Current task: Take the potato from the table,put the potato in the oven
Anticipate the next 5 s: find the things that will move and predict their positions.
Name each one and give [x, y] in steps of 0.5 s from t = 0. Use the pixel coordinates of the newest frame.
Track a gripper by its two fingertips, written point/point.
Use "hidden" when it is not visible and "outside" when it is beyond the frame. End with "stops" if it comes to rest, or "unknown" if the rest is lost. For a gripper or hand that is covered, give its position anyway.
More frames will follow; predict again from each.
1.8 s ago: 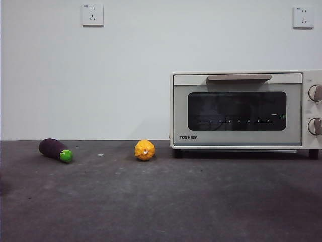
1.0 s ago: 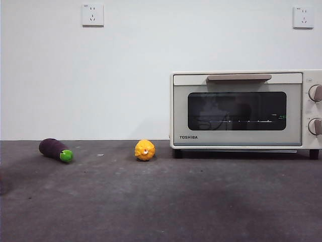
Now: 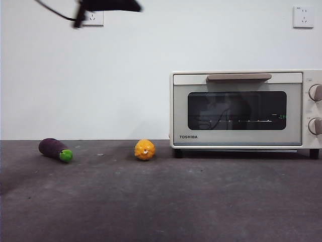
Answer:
oven door with glass window: [237, 109] [237, 109] [237, 109] [237, 109] [237, 109] [237, 109] [237, 109] [239, 109] [243, 111] [246, 119] [247, 126]
left gripper: [140, 11]/[142, 9] [192, 16]/[193, 13] [218, 38]/[219, 36] [230, 46]/[231, 43] [226, 67]/[229, 65] [222, 75]/[225, 73] [221, 76]/[223, 74] [228, 76]/[231, 74] [248, 83]/[251, 80] [255, 107]/[259, 104] [255, 127]/[258, 125]

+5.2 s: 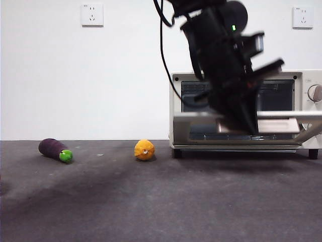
oven door with glass window: [248, 129] [251, 153] stops
left gripper: [254, 135]/[258, 133] [248, 141]/[252, 138] [248, 40]/[253, 37] outside outside outside outside outside outside outside outside
right gripper: outside outside outside outside outside outside outside outside [0, 28]/[23, 53] [0, 114]/[23, 131] [0, 164]/[17, 175]

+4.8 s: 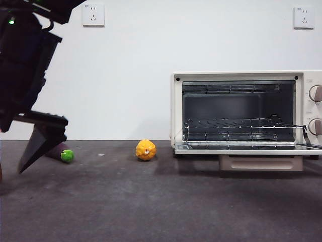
brown potato: [0, 174] [0, 174] [0, 163] [11, 103] [25, 50] hidden hidden hidden [289, 46] [270, 86] [253, 102]
right gripper: [0, 161]/[20, 173] [0, 170]/[12, 179] [0, 163]/[7, 171] [0, 106]/[30, 114] [2, 55]/[48, 64] outside outside outside [271, 53]/[317, 48] [254, 92]/[292, 91] [238, 108]/[271, 107]

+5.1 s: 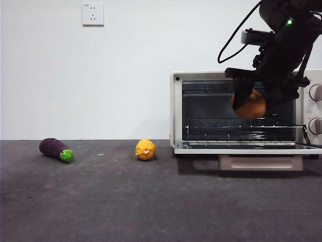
brown potato: [249, 104] [248, 109] [248, 106] [249, 111] [251, 112] [251, 112] [251, 112] [251, 112] [251, 112] [251, 112] [250, 109]
oven door with glass window: [251, 153] [251, 153] [251, 153] [251, 153] [251, 153] [251, 153] [251, 153] [251, 153] [251, 153] [251, 153] [250, 144]
left gripper: outside outside outside outside outside [76, 54]/[80, 51] [121, 114]/[124, 112] [154, 147]/[156, 145] [164, 162]/[165, 160] [175, 164]/[177, 161] [184, 155]/[186, 153]
right gripper: [234, 110]/[266, 108] [233, 115]/[264, 114] [233, 112]/[264, 111] [232, 106]/[269, 108] [253, 72]/[289, 74] [295, 3]/[321, 5] outside outside outside outside outside

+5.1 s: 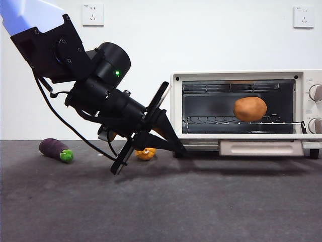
brown potato: [250, 109] [244, 105] [241, 106] [239, 109] stops
oven door with glass window: [250, 143] [244, 113] [241, 109] [238, 109] stops
left gripper: [185, 154]/[187, 151] [196, 108]/[198, 106] [184, 90]/[185, 88] [191, 51]/[192, 49] outside outside outside outside outside outside outside

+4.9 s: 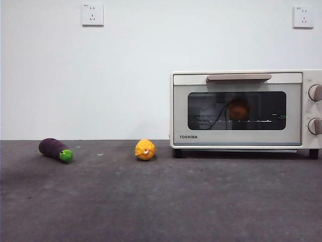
right gripper: outside outside [308, 31]/[312, 33] [299, 24]/[303, 26] [297, 23]/[301, 25] [297, 23]/[301, 25] [297, 20]/[301, 22] outside outside outside outside

